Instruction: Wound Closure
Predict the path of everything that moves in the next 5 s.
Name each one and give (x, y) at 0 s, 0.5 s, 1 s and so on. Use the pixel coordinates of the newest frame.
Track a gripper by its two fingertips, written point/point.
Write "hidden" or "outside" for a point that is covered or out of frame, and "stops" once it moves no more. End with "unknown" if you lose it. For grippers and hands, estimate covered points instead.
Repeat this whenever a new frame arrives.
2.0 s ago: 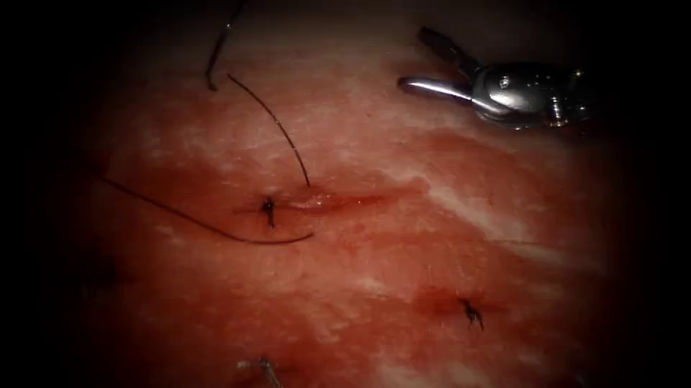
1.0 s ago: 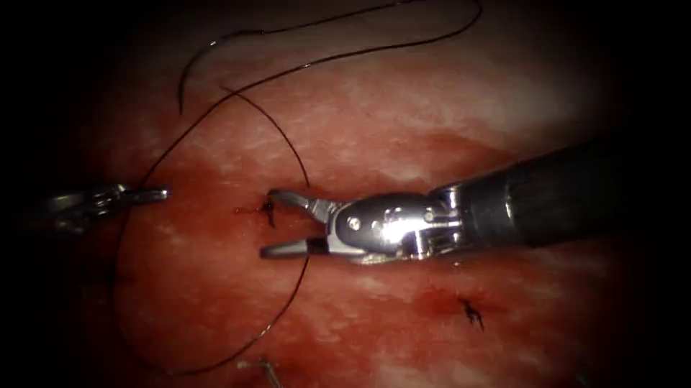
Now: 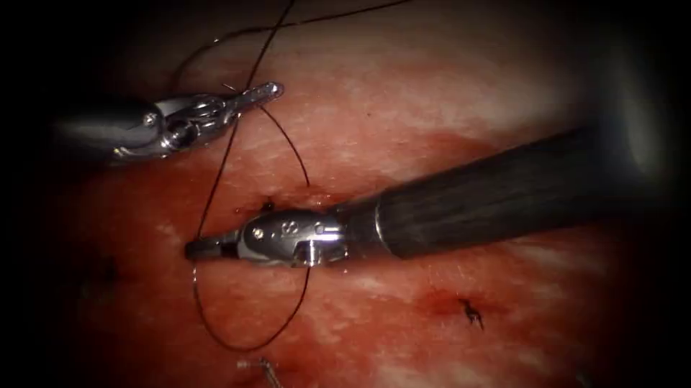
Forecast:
black suture thread: (240, 156) (239, 152) (248, 149) (262, 142) (268, 137) (273, 138) (273, 142) (273, 145) (303, 145) (317, 145) (315, 145)
left gripper: (281, 86)/(283, 92) (285, 62)/(287, 67) (293, 66)/(295, 70) (272, 90)/(274, 95) (256, 114)/(258, 118) (241, 150)/(244, 154) (234, 176)/(237, 181) (245, 170)/(247, 176) (318, 105)/(320, 111) (336, 96)/(337, 102) (308, 129)/(309, 134)
right gripper: (186, 248)/(186, 253) (169, 254)/(169, 259) (153, 243)/(153, 250) (173, 194)/(165, 240) (203, 163)/(190, 219) (245, 134)/(225, 185) (257, 136)/(237, 183) (244, 162)/(229, 210) (235, 184)/(224, 233) (238, 184)/(229, 235) (255, 169)/(244, 220)

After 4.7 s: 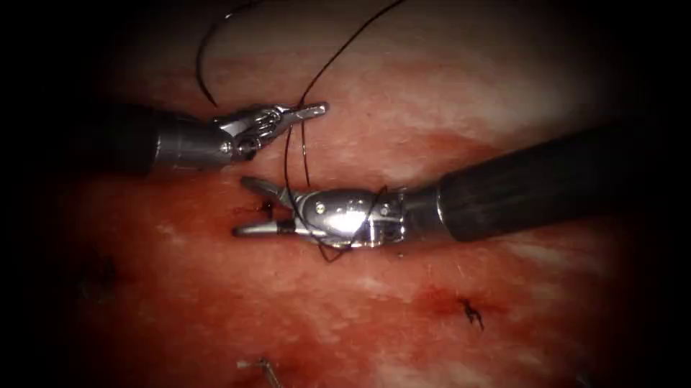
black suture thread: (315, 145) (314, 145) (313, 145) (323, 143) (334, 141) (339, 140) (332, 140) (311, 140) (290, 140) (277, 156) (292, 148)
curved suture needle: (206, 41) (203, 41) (201, 42) (197, 40) (194, 39) (192, 38) (192, 38) (192, 39) (192, 41) (205, 31) (216, 24)
left gripper: (326, 106)/(327, 111) (296, 144)/(297, 150) (266, 183)/(267, 189) (277, 196)/(278, 202) (289, 210)/(290, 215) (293, 217)/(294, 223) (283, 211)/(285, 216) (265, 183)/(267, 189) (247, 155)/(249, 161) (233, 30)/(235, 34) outside
right gripper: (242, 180)/(233, 232) (265, 162)/(252, 213) (287, 144)/(270, 194) (295, 150)/(274, 193) (304, 155)/(278, 192) (307, 161)/(279, 188) (301, 169)/(273, 186) (303, 175)/(287, 186) (305, 180)/(301, 185) (300, 189)/(298, 193) (317, 202)/(315, 207)

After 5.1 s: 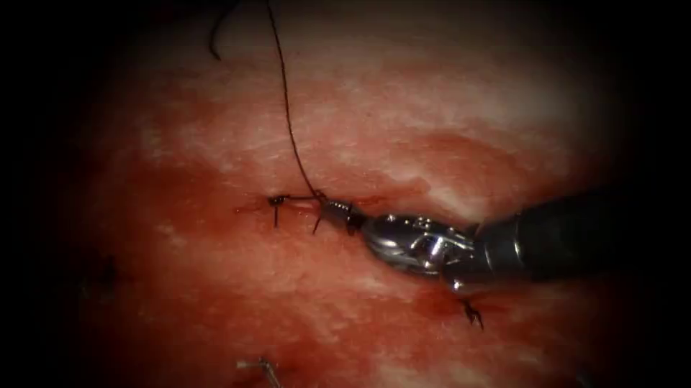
black suture thread: (296, 145) (313, 140) (306, 129) (304, 140) (303, 140) (303, 147) (303, 154) (292, 154) (255, 155) (225, 157) (221, 156)
curved suture needle: (218, 23) (276, 45) (282, 46) (283, 46) (283, 45) (284, 46) (285, 47) (262, 34) (232, 19) (235, 28) (225, 22)
left gripper: outside outside outside outside outside outside outside outside outside (249, 23)/(250, 29) (263, 54)/(263, 60)
right gripper: (322, 205)/(320, 210) (321, 214)/(318, 220) (314, 232)/(312, 237) (307, 252)/(304, 259) (304, 267)/(302, 274) (304, 283)/(302, 289) (304, 299)/(301, 304) (311, 304)/(297, 326) (330, 243)/(302, 288) (293, 191)/(274, 226) (213, 197)/(213, 203)

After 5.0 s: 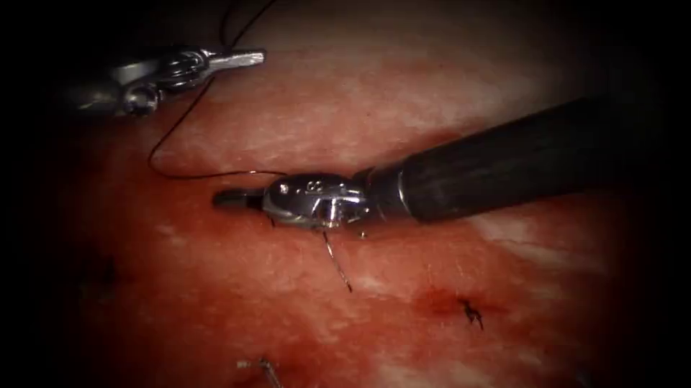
black suture thread: (221, 156) (232, 162) (248, 156) (248, 161) (253, 162) (254, 162) (281, 151) (295, 148) (296, 149) (298, 153) (301, 157)
left gripper: (263, 54)/(263, 60) (281, 52)/(282, 60) (275, 89)/(278, 98) (249, 122)/(251, 130) (223, 137)/(226, 144) (209, 124)/(212, 129) (246, 125)/(248, 130) (273, 122)/(275, 127) (278, 98)/(280, 103) (285, 99)/(288, 104) (292, 99)/(295, 104)
right gripper: (213, 197)/(213, 203) (185, 193)/(185, 198) (179, 169)/(179, 175) (203, 147)/(202, 152) (226, 110)/(224, 116) (263, 87)/(244, 120) (278, 99)/(263, 143) (260, 105)/(250, 151) (273, 114)/(279, 166) (269, 151)/(288, 195) (265, 188)/(298, 224)

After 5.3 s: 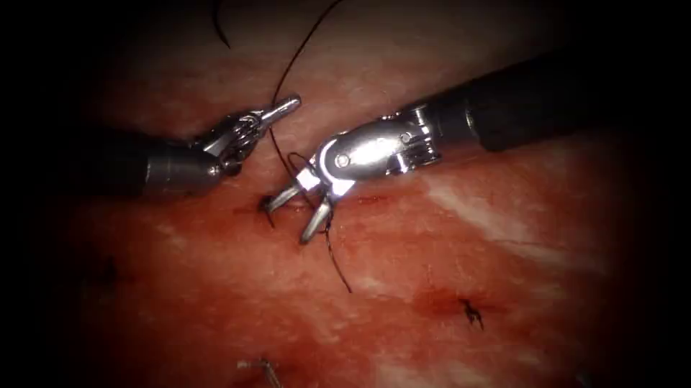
black suture thread: (302, 160) (302, 168) (303, 177) (306, 181) (303, 181) (301, 180) (299, 168) (312, 158) (349, 192) (378, 232) (418, 211)
curved suture needle: (217, 18) (217, 18) (217, 18) (217, 18) (217, 18) (217, 18) (215, 18) (209, 19) (200, 21) (199, 23) (210, 30)
left gripper: (297, 99)/(300, 105) (293, 100)/(296, 106) (290, 102)/(292, 108) (289, 103)/(292, 110) (289, 104)/(292, 111) (289, 106)/(292, 113) (281, 133)/(283, 140) (273, 198)/(275, 205) (267, 315)/(270, 324) outside outside
right gripper: (262, 210)/(303, 241) (294, 247)/(330, 270) (319, 277)/(352, 292) (321, 279)/(353, 292) (315, 281)/(343, 294) (326, 283)/(336, 287) (320, 261)/(325, 265) (311, 226)/(315, 231) (309, 182)/(312, 189) (299, 155)/(301, 162) (298, 148)/(300, 156)

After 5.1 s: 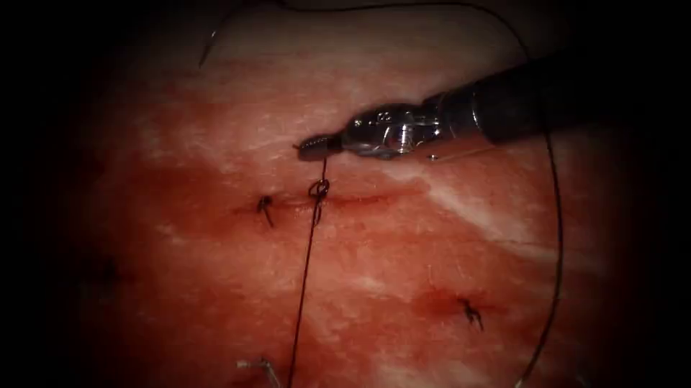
black suture thread: (426, 205) (426, 205) (426, 205) (421, 214) (398, 253) (391, 251) (385, 248) (383, 248) (383, 239) (379, 233) (395, 236)
left gripper: outside outside outside outside outside outside (228, 260)/(214, 355) (228, 227)/(228, 324) (247, 239)/(261, 332) (269, 271)/(273, 297) (323, 329)/(323, 338)
right gripper: (298, 148)/(300, 155) (294, 136)/(296, 143) (293, 124)/(294, 131) (298, 115)/(299, 123) (300, 119)/(301, 126) (297, 119)/(299, 127) (295, 120)/(296, 127) (295, 120)/(296, 127) (295, 121)/(296, 129) stops

